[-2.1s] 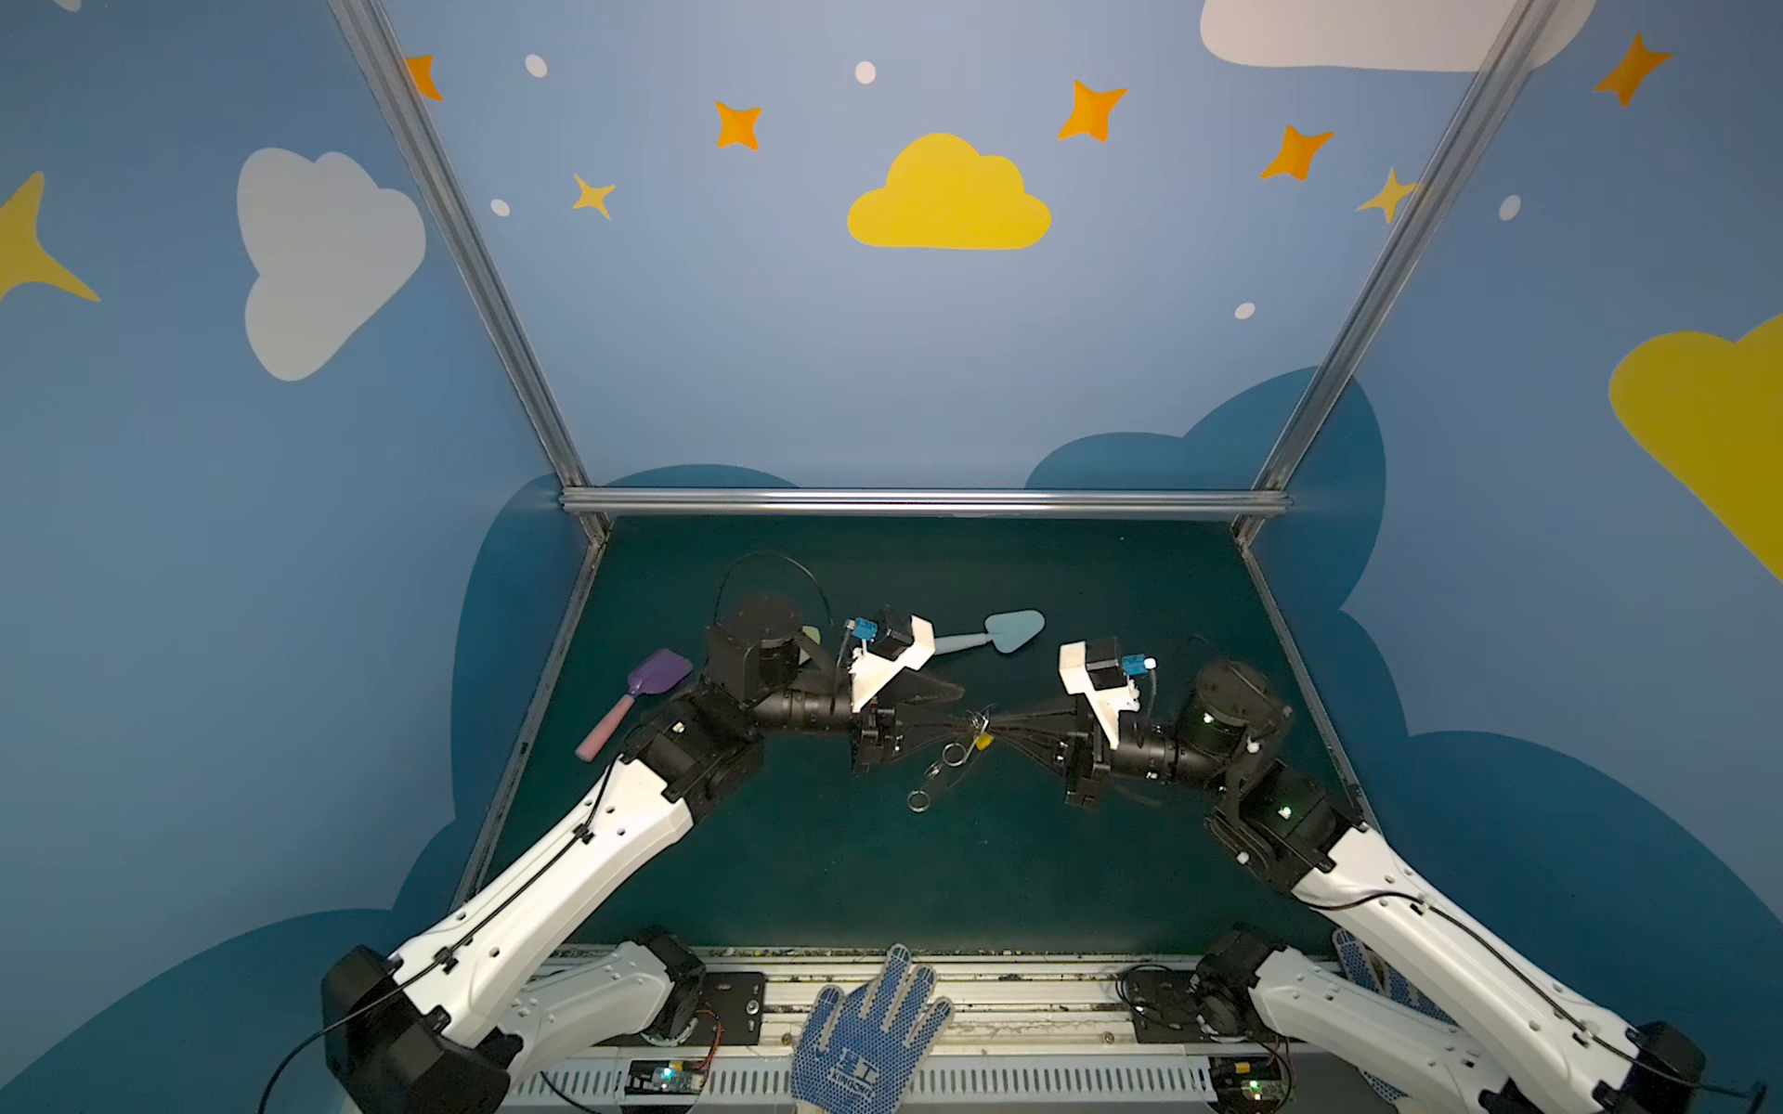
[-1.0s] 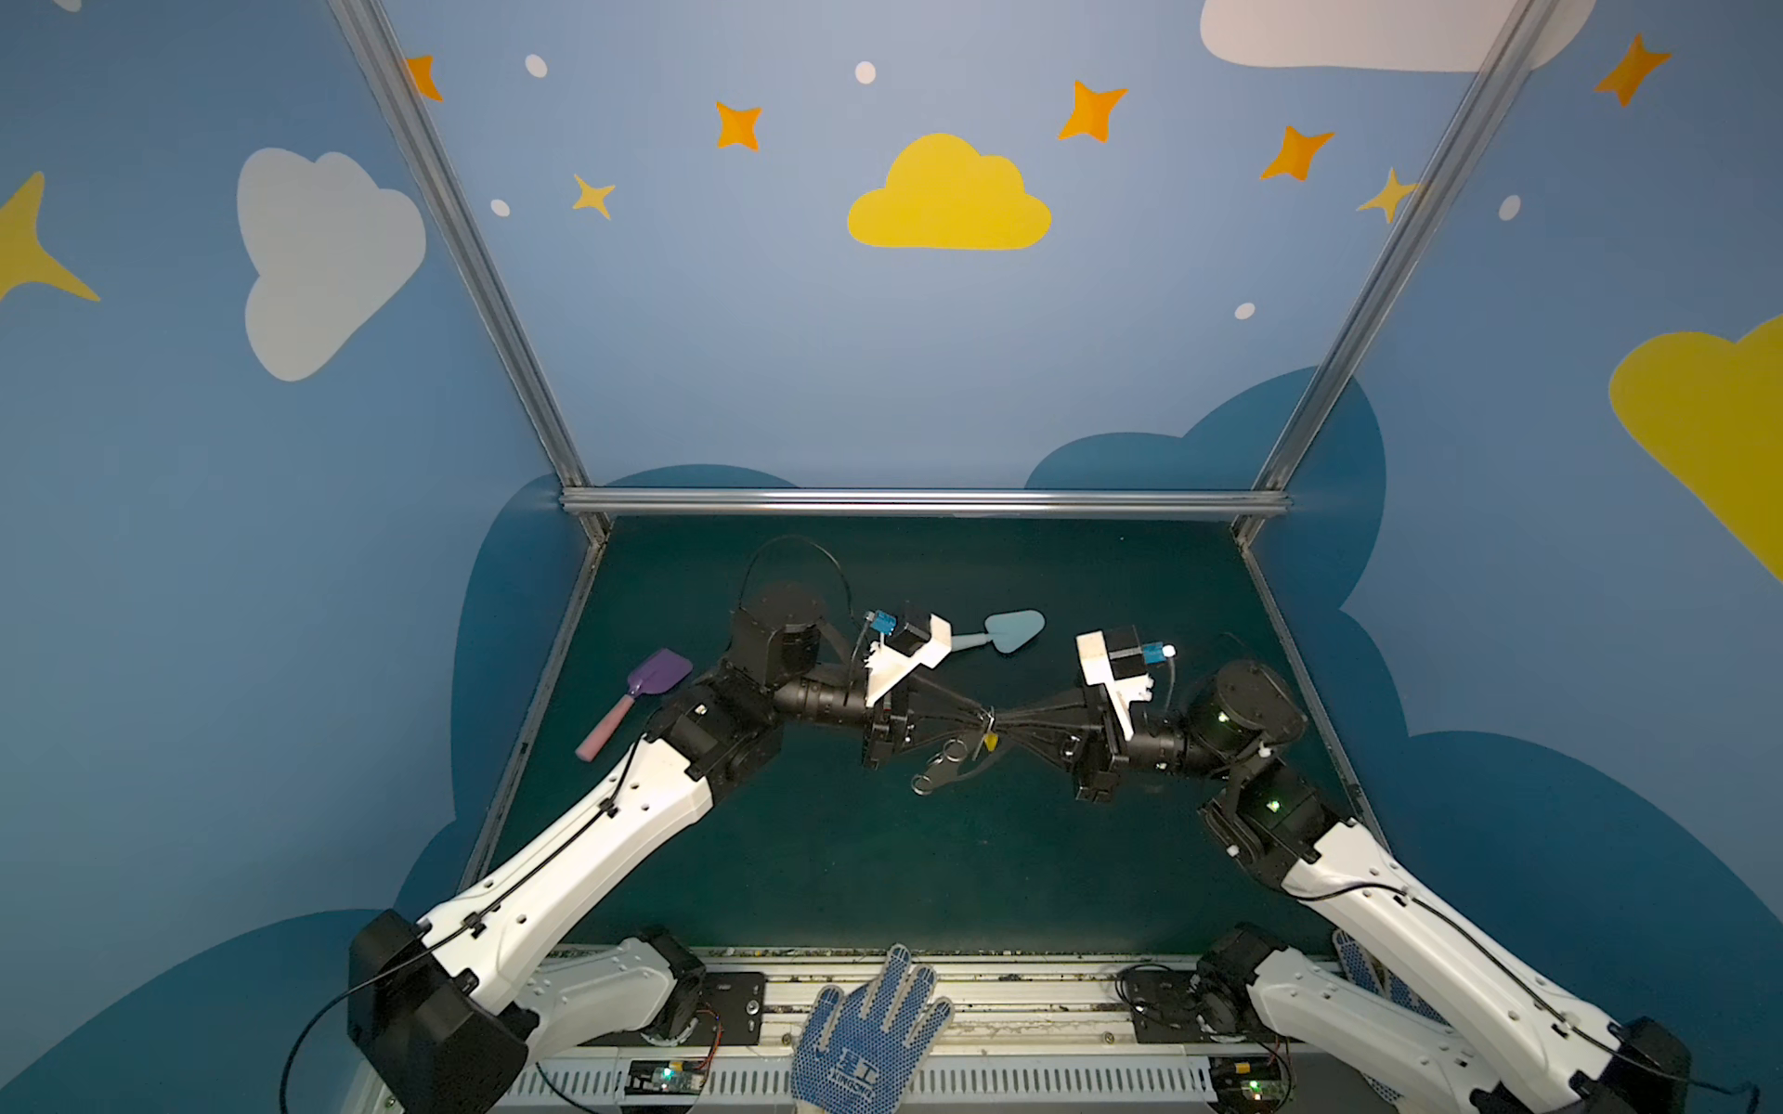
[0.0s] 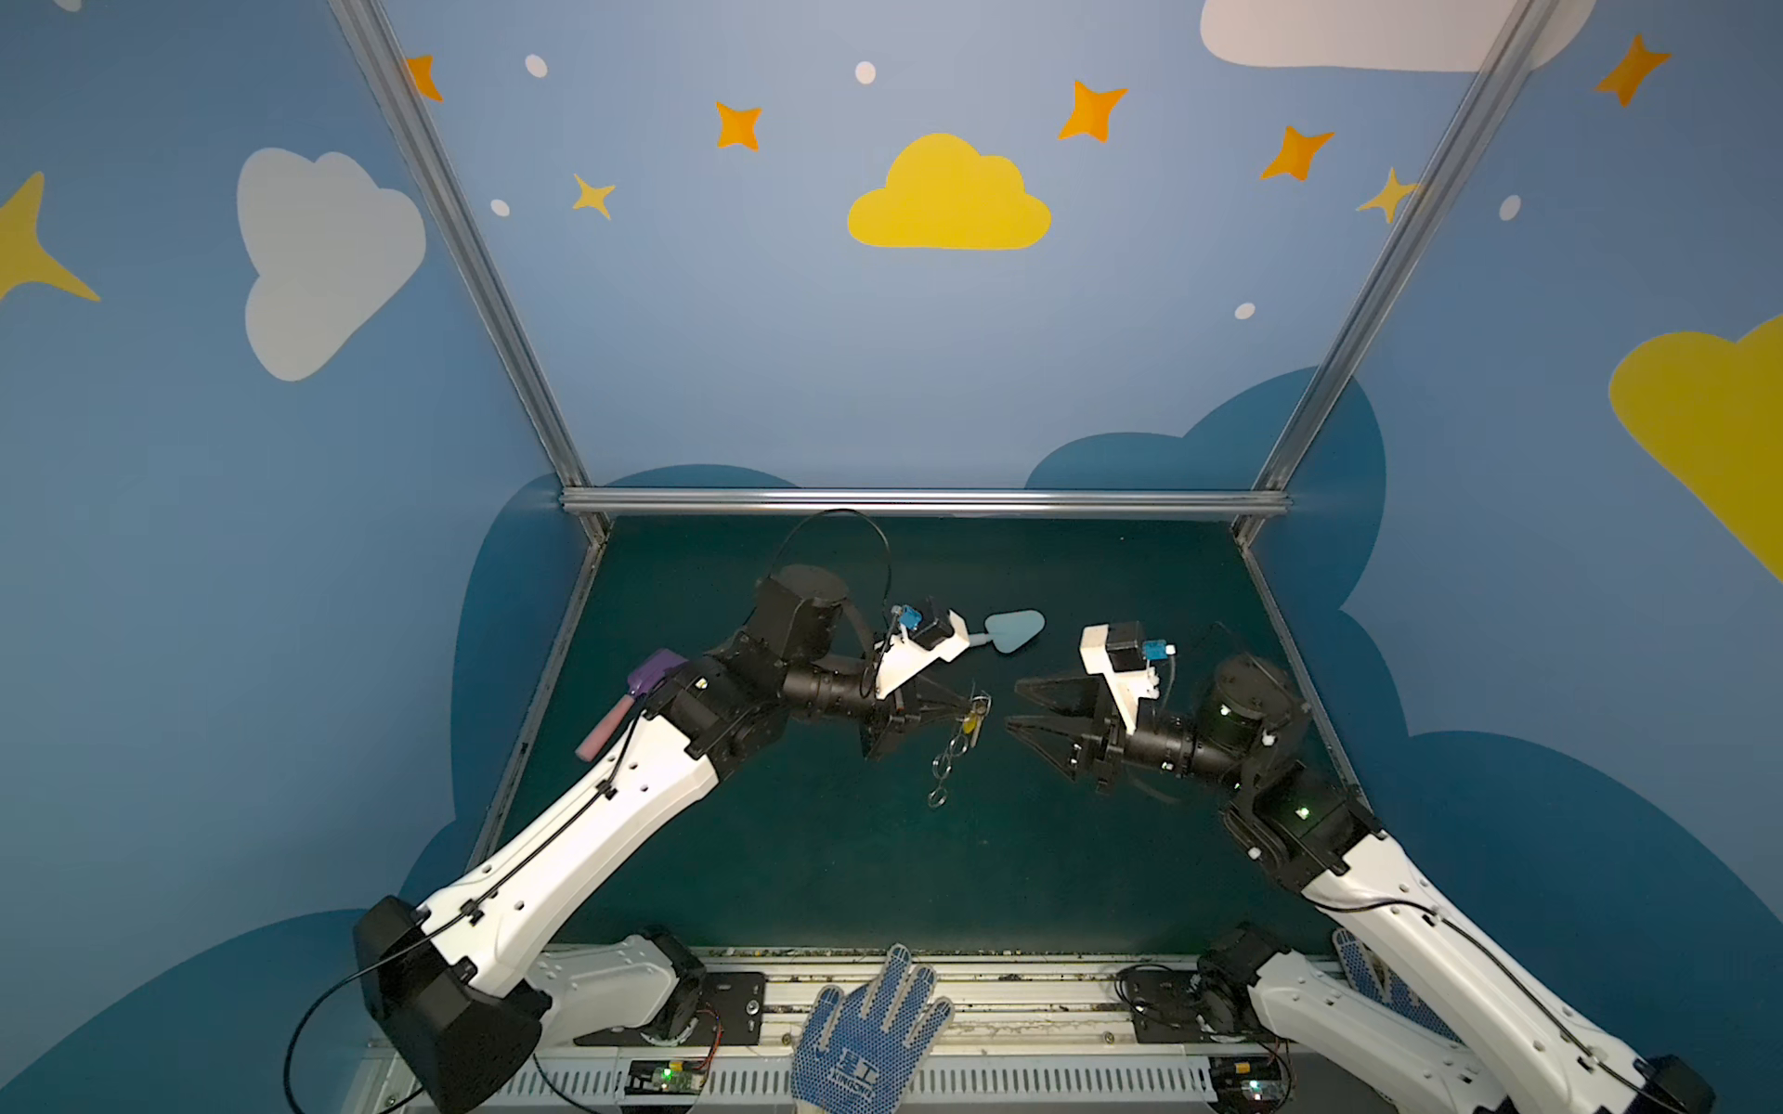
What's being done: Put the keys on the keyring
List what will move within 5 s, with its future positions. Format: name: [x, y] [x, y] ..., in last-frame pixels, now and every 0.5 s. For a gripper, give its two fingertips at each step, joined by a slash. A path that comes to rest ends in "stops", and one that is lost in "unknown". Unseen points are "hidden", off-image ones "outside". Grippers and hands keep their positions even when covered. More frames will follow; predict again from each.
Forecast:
metal keyring holder with rings: [953, 752] [950, 769] [950, 783] [953, 787] [958, 788] [954, 780] [949, 767] [964, 783] [953, 782] stops
right gripper: [1014, 688]/[1006, 724] [1000, 687]/[997, 713] [975, 712]/[973, 735] [976, 719]/[974, 736] [980, 723]/[980, 733] [979, 721]/[979, 729] [983, 714]/[982, 725] [1005, 695]/[999, 731] [999, 689]/[991, 728] [981, 709]/[978, 741] [971, 712]/[969, 736]

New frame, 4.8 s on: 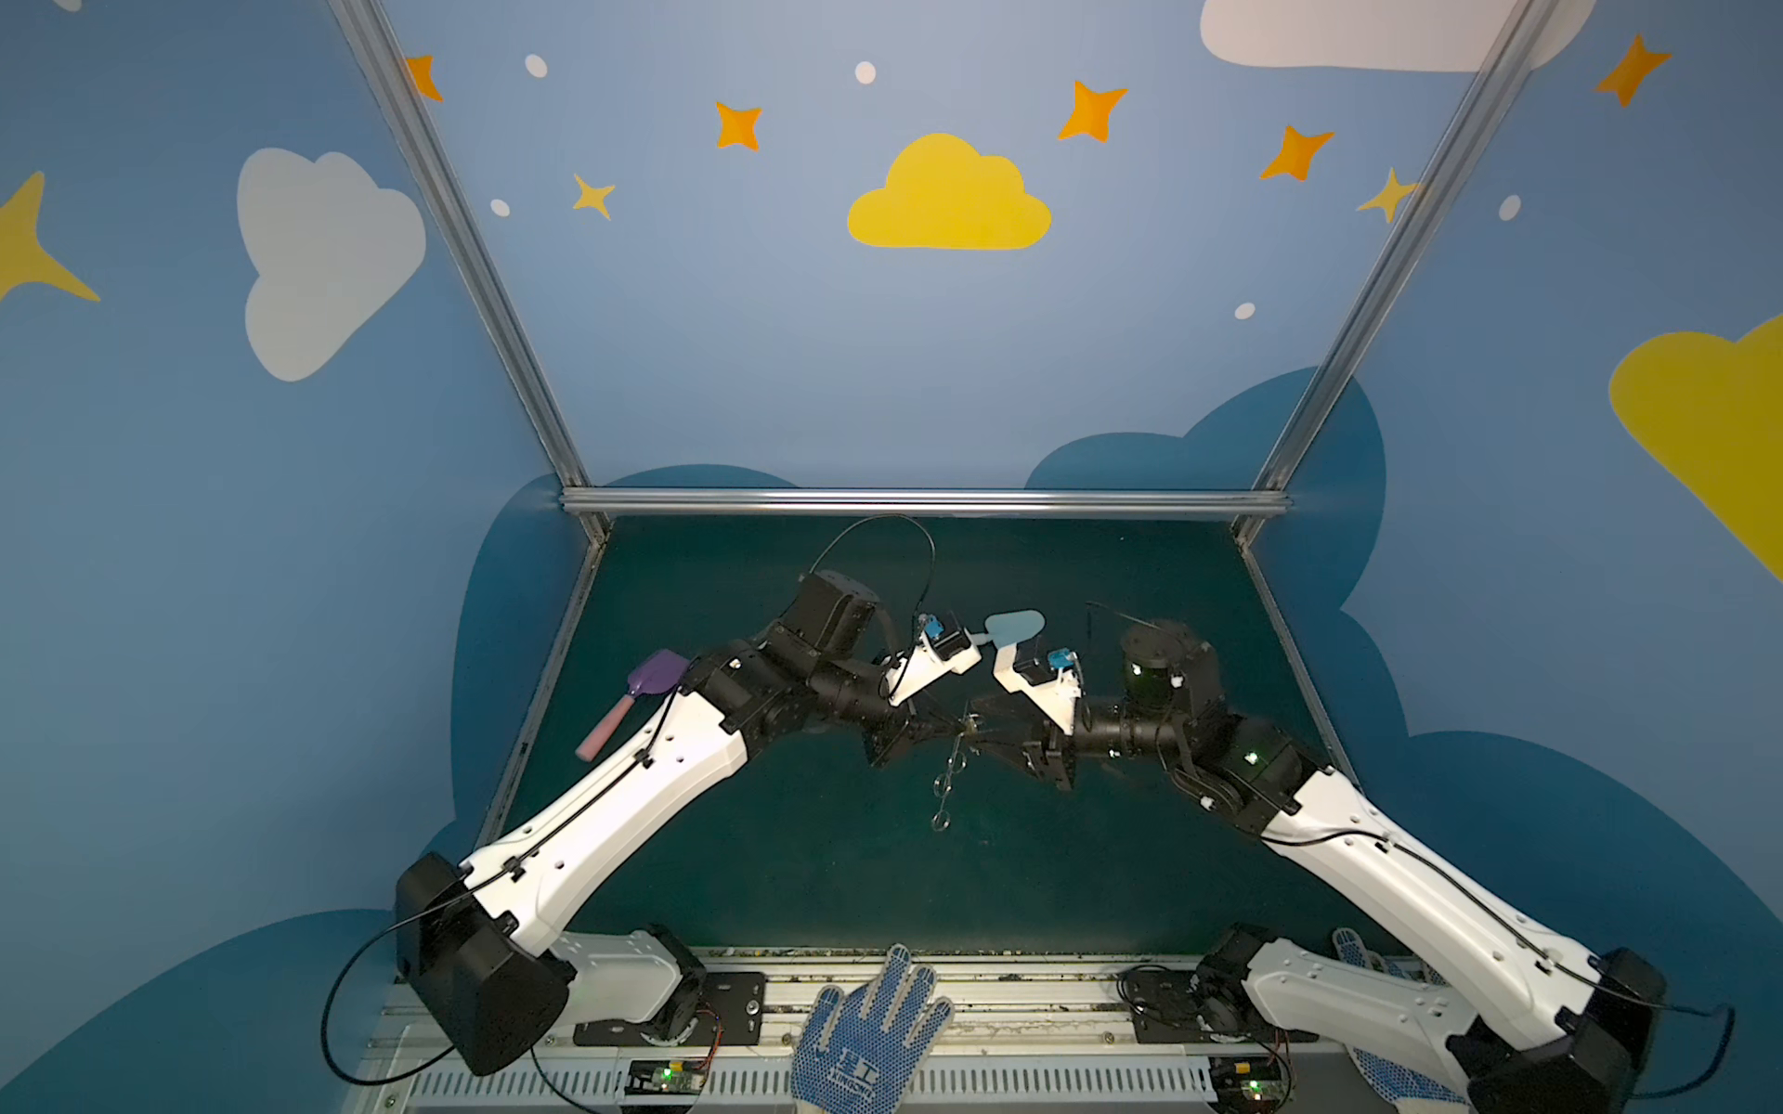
metal keyring holder with rings: [953, 774] [950, 771] [950, 771] [943, 756] [942, 754] [942, 751] [935, 740] [938, 748] stops
left gripper: [969, 721]/[967, 730] [967, 719]/[964, 727] [962, 709]/[959, 718] [957, 701]/[954, 709] [958, 703]/[955, 714] [957, 698]/[954, 707] [947, 685]/[944, 693] [948, 694]/[945, 703] stops
right gripper: [975, 713]/[972, 744] [964, 710]/[964, 724] [962, 706]/[962, 715] [961, 696]/[961, 704] [968, 696]/[968, 704] [991, 675]/[985, 695] [990, 669]/[981, 699] [966, 682]/[961, 705] stops

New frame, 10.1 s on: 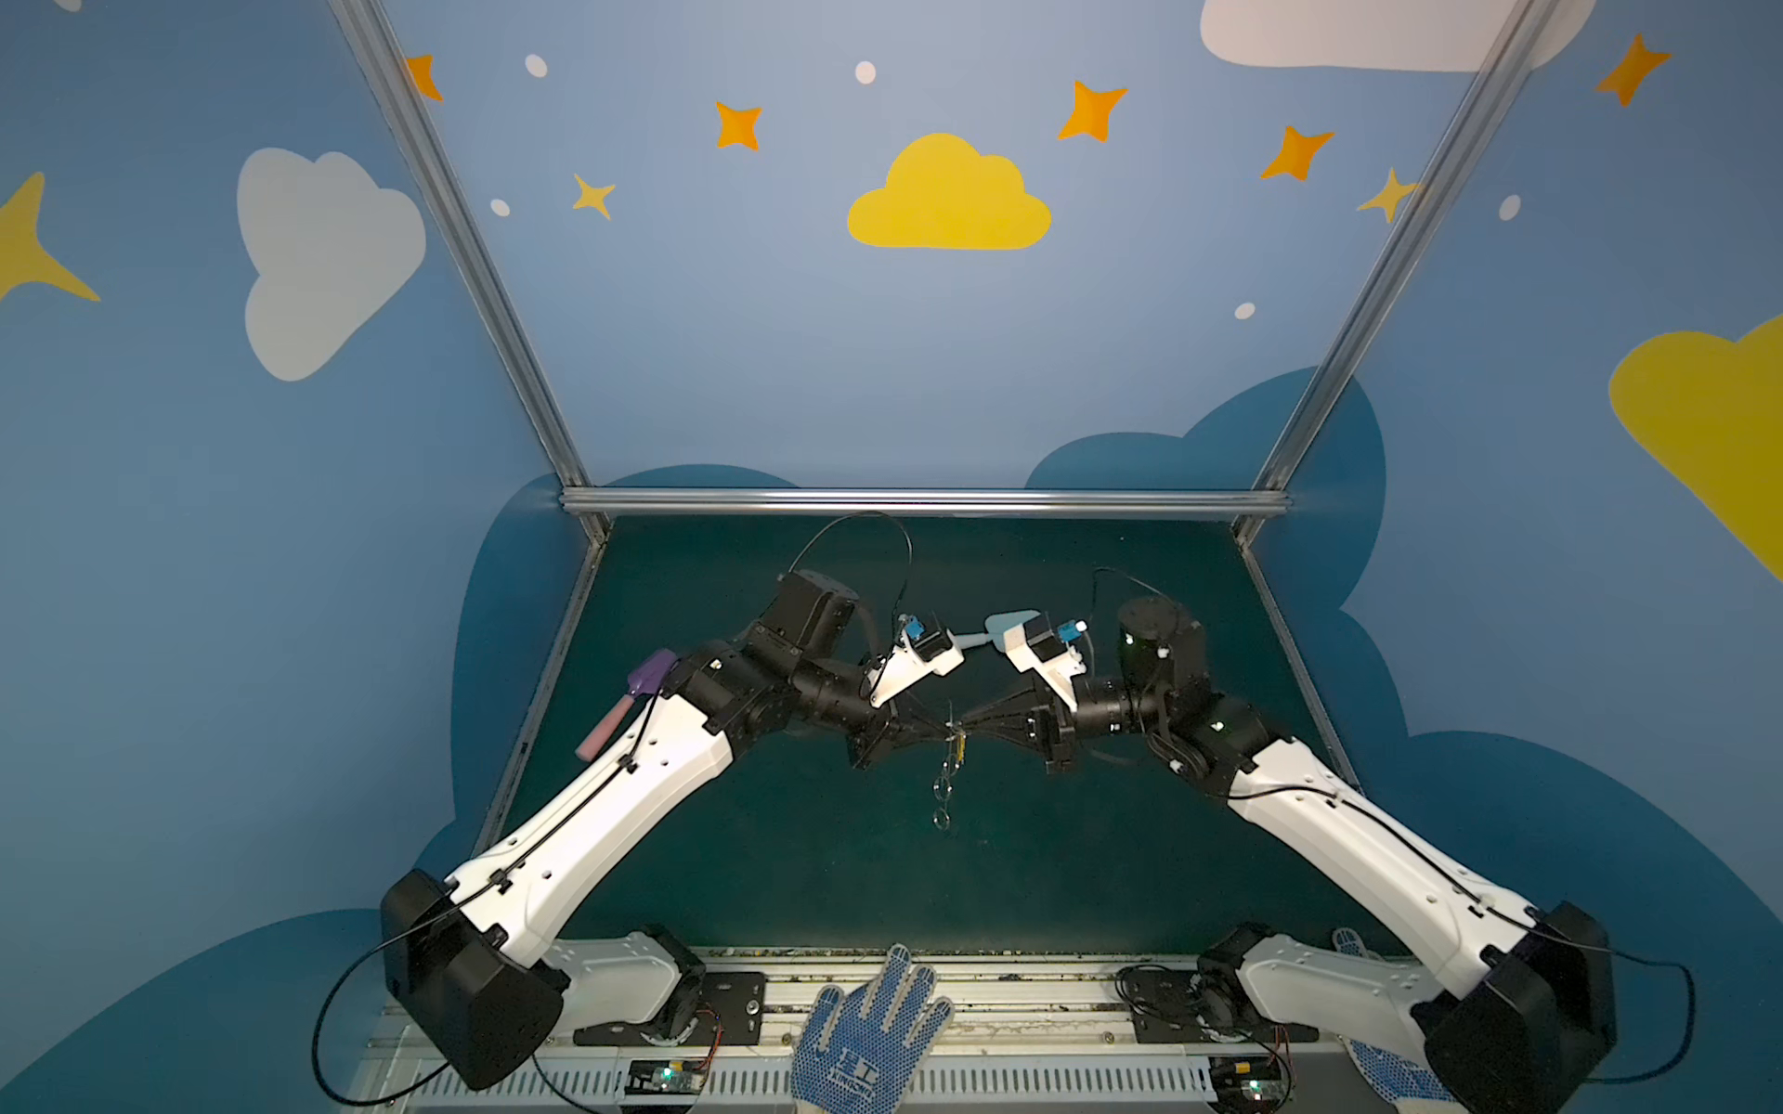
metal keyring holder with rings: [947, 774] [956, 774] [954, 761] [950, 730] [947, 746] [961, 746] [964, 751] [978, 757] [964, 788] stops
yellow-headed key: [958, 749] [967, 744] [970, 730] [972, 713] [967, 724] [981, 730] [993, 722] [978, 721] [984, 749] stops
left gripper: [953, 727]/[950, 735] [956, 721]/[953, 730] [960, 712]/[956, 724] [964, 702]/[958, 724] [950, 685]/[947, 721] [972, 693]/[964, 719] [990, 693]/[979, 716] [968, 701]/[964, 711] [969, 732]/[967, 741] stops
right gripper: [958, 719]/[958, 727] [964, 710]/[964, 719] [968, 696]/[968, 704] [972, 677]/[972, 685] [969, 685]/[969, 693] [975, 682]/[975, 691] [987, 675]/[987, 691] [996, 669]/[992, 703] [984, 680]/[978, 719] [976, 693]/[975, 726] [969, 707]/[972, 732]

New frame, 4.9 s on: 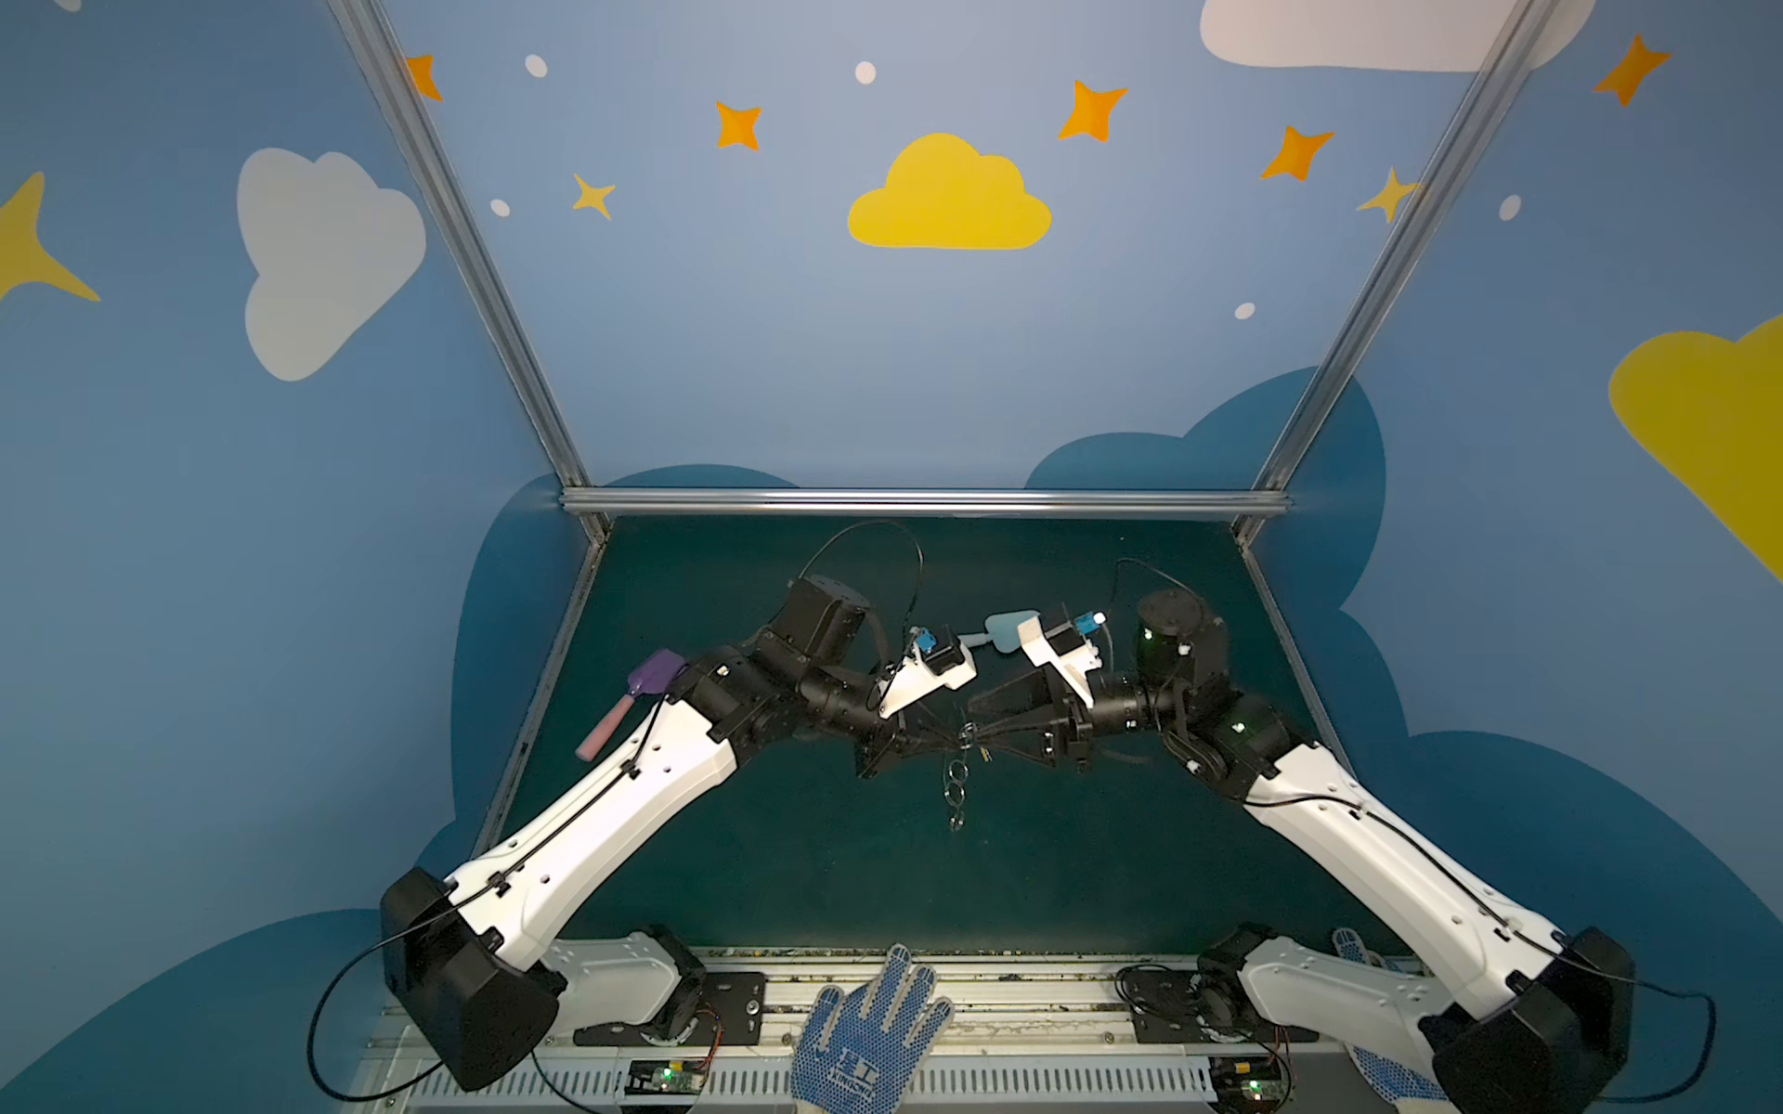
metal keyring holder with rings: [958, 780] [954, 777] [957, 770] [958, 771] [947, 766] [951, 752] [968, 740] [972, 721] [978, 719] stops
yellow-headed key: [981, 749] [981, 749] [978, 740] [978, 738] [976, 734] [977, 719] [983, 702] [997, 677] [1014, 688] stops
left gripper: [964, 732]/[961, 741] [964, 732]/[961, 741] [964, 721]/[961, 730] [964, 719]/[961, 727] [962, 715]/[959, 723] [963, 702]/[960, 712] [970, 695]/[966, 708] [984, 705]/[975, 727] [953, 691]/[947, 719] [964, 735]/[972, 758] [986, 721]/[992, 746]
right gripper: [969, 705]/[972, 732] [969, 719]/[970, 732] [965, 695]/[965, 719] [966, 697]/[966, 720] [965, 701]/[965, 713] [966, 691]/[966, 699] [977, 672]/[976, 682] [984, 646]/[981, 654] [1003, 654]/[1000, 663] stops

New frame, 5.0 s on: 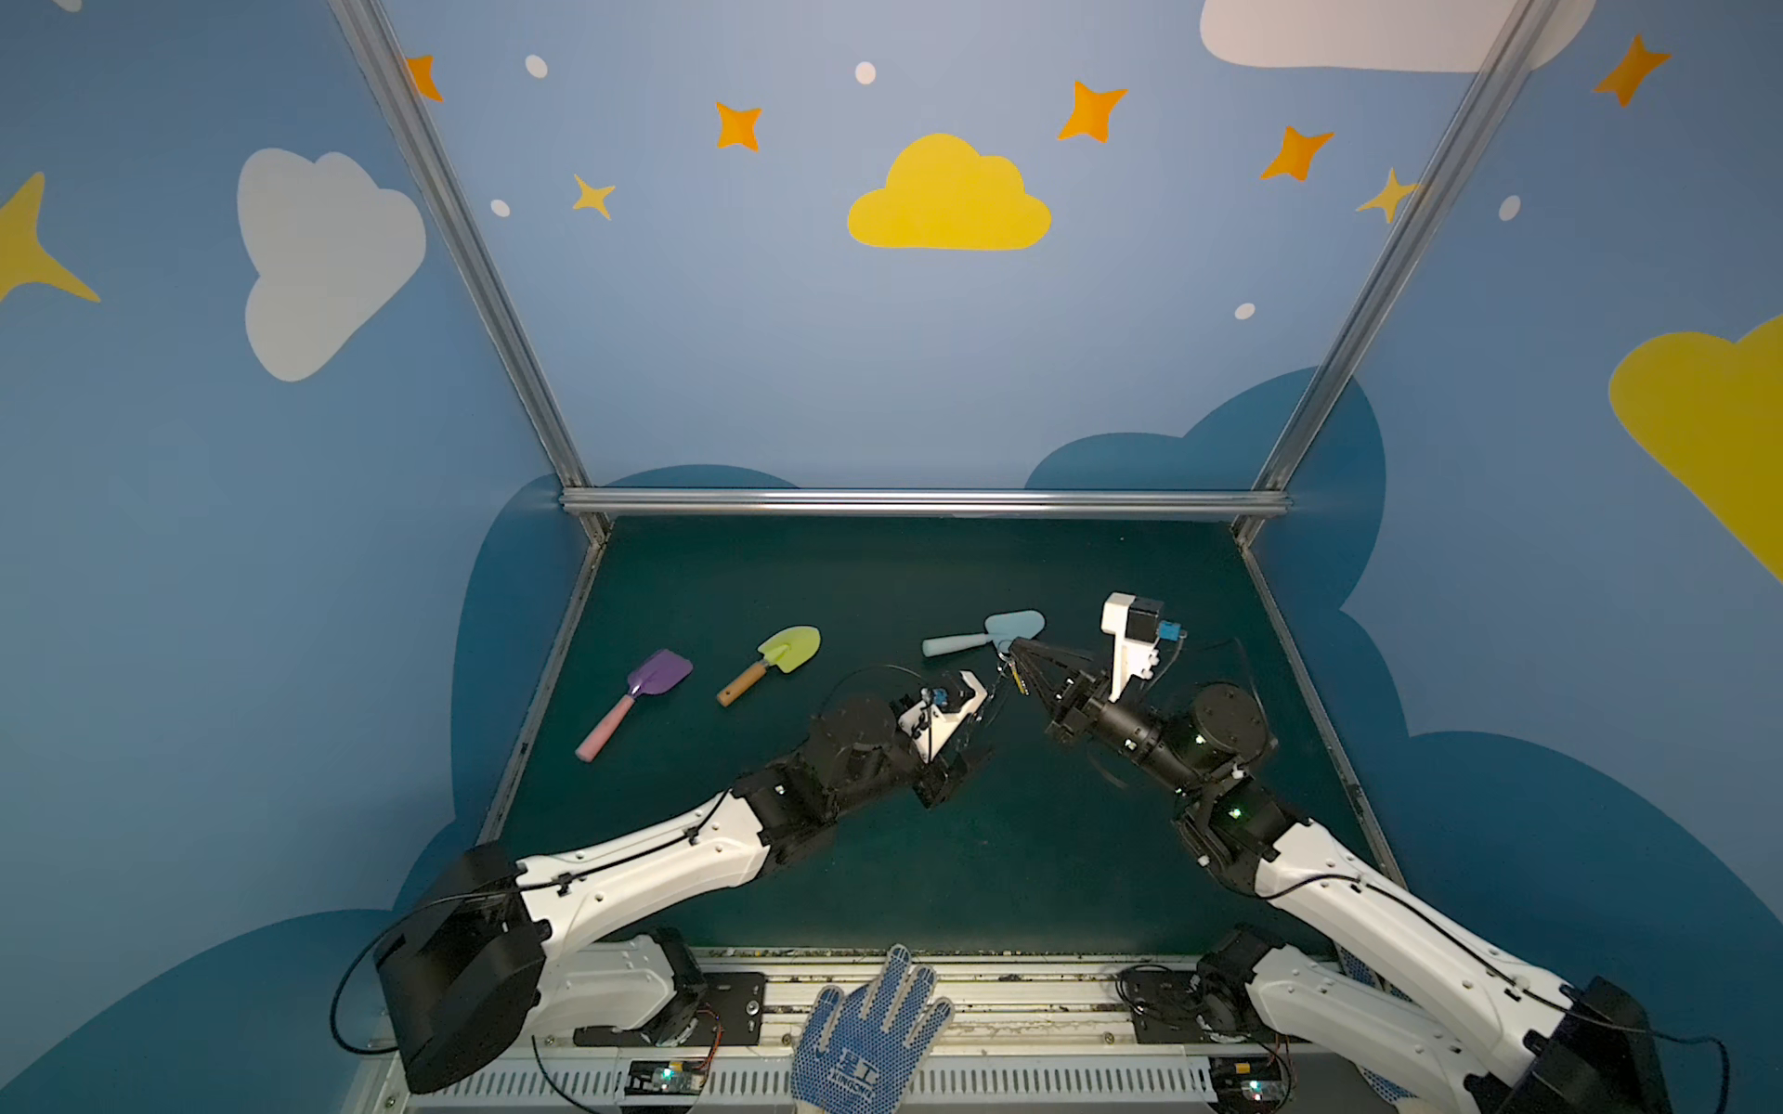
metal keyring holder with rings: [981, 705] [978, 677] [953, 654] [959, 678] [961, 688] [951, 687] [943, 687] [947, 691] [945, 708] [943, 725] [939, 727]
left gripper: [986, 721]/[992, 746] [972, 677]/[978, 685] [953, 652]/[956, 660] [959, 674]/[960, 684] [961, 682]/[961, 693] [953, 681]/[953, 692] [944, 682]/[944, 693] [944, 685]/[944, 696] [946, 708]/[946, 719] [945, 725]/[945, 736] [936, 727]/[936, 738]
right gripper: [1011, 643]/[1008, 652] [1022, 638]/[1017, 649] [1070, 668]/[1042, 691] [1026, 672]/[1000, 699] [1003, 679]/[990, 698] [1007, 696]/[1002, 707] [1015, 702]/[1010, 711] [1020, 691]/[1014, 699] [1016, 698]/[1011, 706] stops

